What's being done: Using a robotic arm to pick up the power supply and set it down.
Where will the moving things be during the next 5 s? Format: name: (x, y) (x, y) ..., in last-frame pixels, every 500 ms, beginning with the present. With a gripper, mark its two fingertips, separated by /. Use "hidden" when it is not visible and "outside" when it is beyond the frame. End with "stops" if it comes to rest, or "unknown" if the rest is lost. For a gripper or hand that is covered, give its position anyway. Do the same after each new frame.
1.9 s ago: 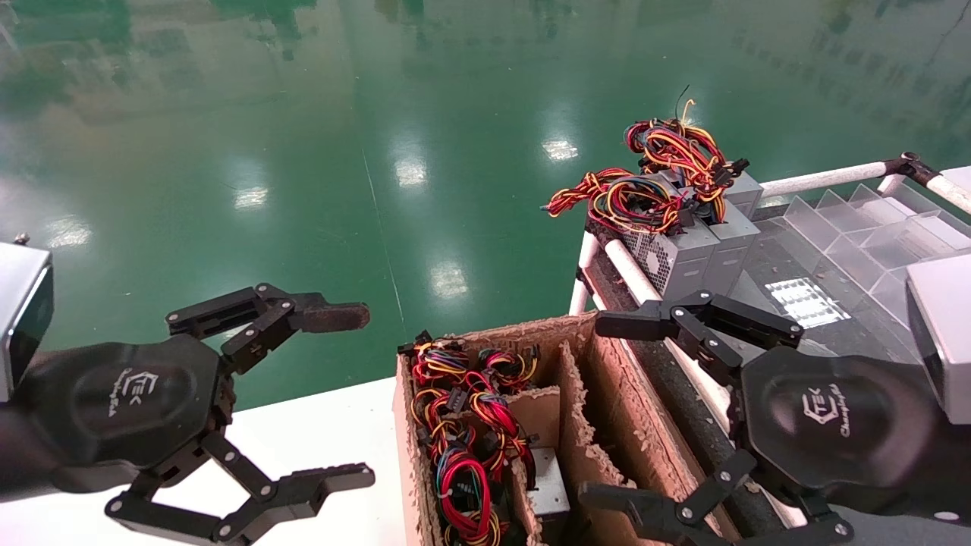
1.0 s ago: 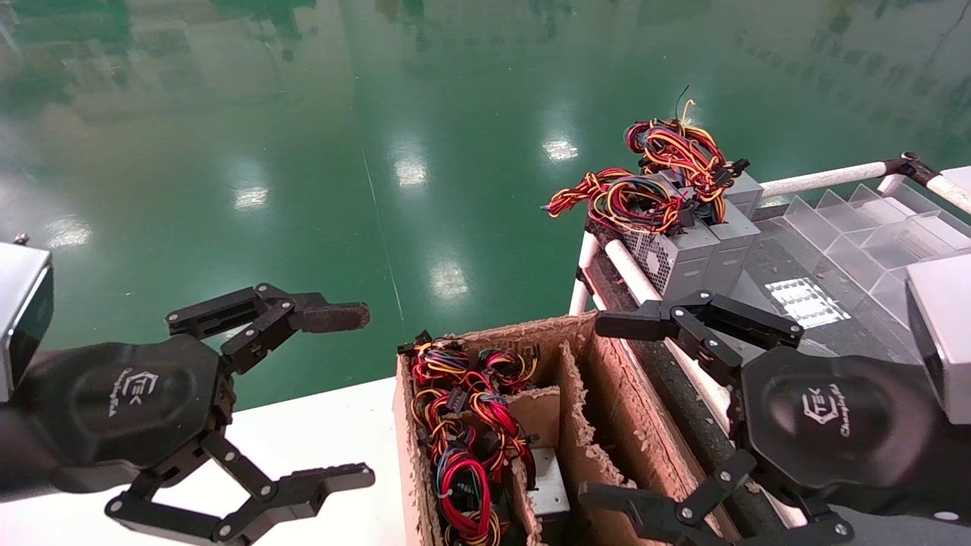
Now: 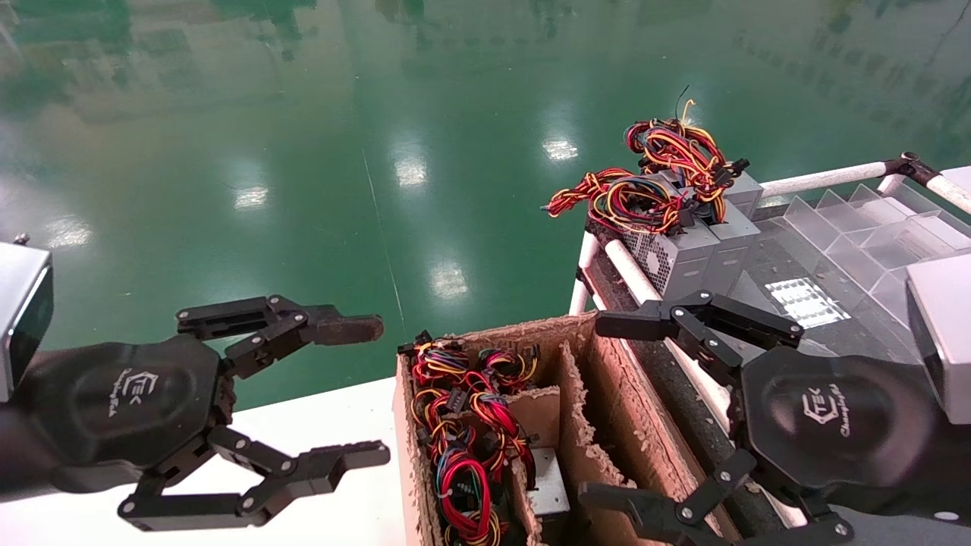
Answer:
grey power supply with coloured cables: (532, 472) (532, 472) (532, 472) (532, 472) (532, 472) (532, 472) (532, 472) (532, 470) (543, 459) (559, 442) (576, 425)
robot's left gripper: (377, 462)/(379, 324) (394, 424)/(393, 349) (400, 395)/(400, 374) (400, 395)/(400, 374) (394, 423)/(394, 351) (378, 459)/(380, 325) (367, 477)/(370, 315) stops
robot's right gripper: (586, 491)/(594, 355) (586, 491)/(594, 355) (586, 491)/(594, 356) (576, 461)/(590, 347) (532, 456)/(551, 377) (499, 471)/(519, 403) (486, 462)/(505, 407) (484, 445)/(494, 415) (494, 420)/(498, 410) (528, 393)/(531, 383) (571, 338)/(575, 329)

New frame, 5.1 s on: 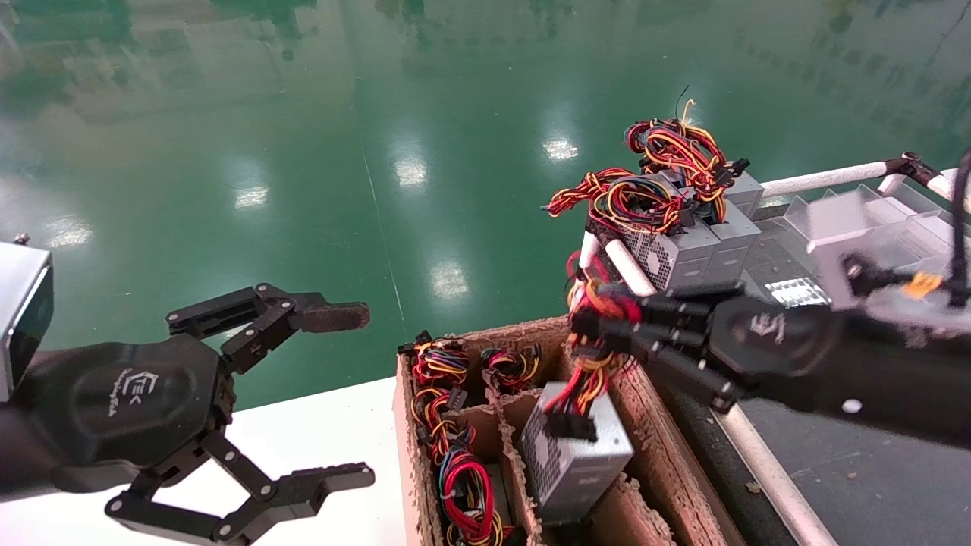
grey power supply with coloured cables: (580, 422) (635, 318) (702, 255) (782, 270) (854, 282) (819, 261) (848, 234) (804, 241) (779, 237) (754, 232) (766, 231)
robot's right gripper: (582, 320)/(585, 311) (654, 197)/(658, 189) (748, 113)/(753, 106) (842, 128)/(848, 121) (910, 149)/(917, 143) (883, 131)/(890, 127) (873, 117)/(881, 113) (827, 119)/(835, 116) (761, 116)/(768, 112) (735, 129)/(742, 124) (745, 124)/(759, 115)

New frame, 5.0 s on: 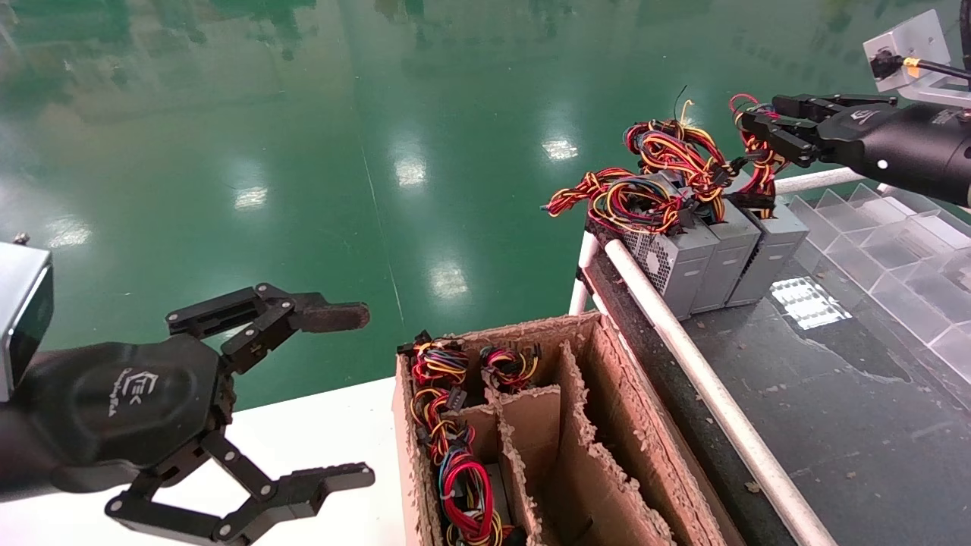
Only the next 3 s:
robot's right gripper: (745, 124)/(759, 115) (748, 83)/(782, 69) (757, 53)/(805, 37) (724, 95)/(772, 62) (670, 186)/(708, 130) (609, 360)/(630, 263) (581, 537)/(586, 386)

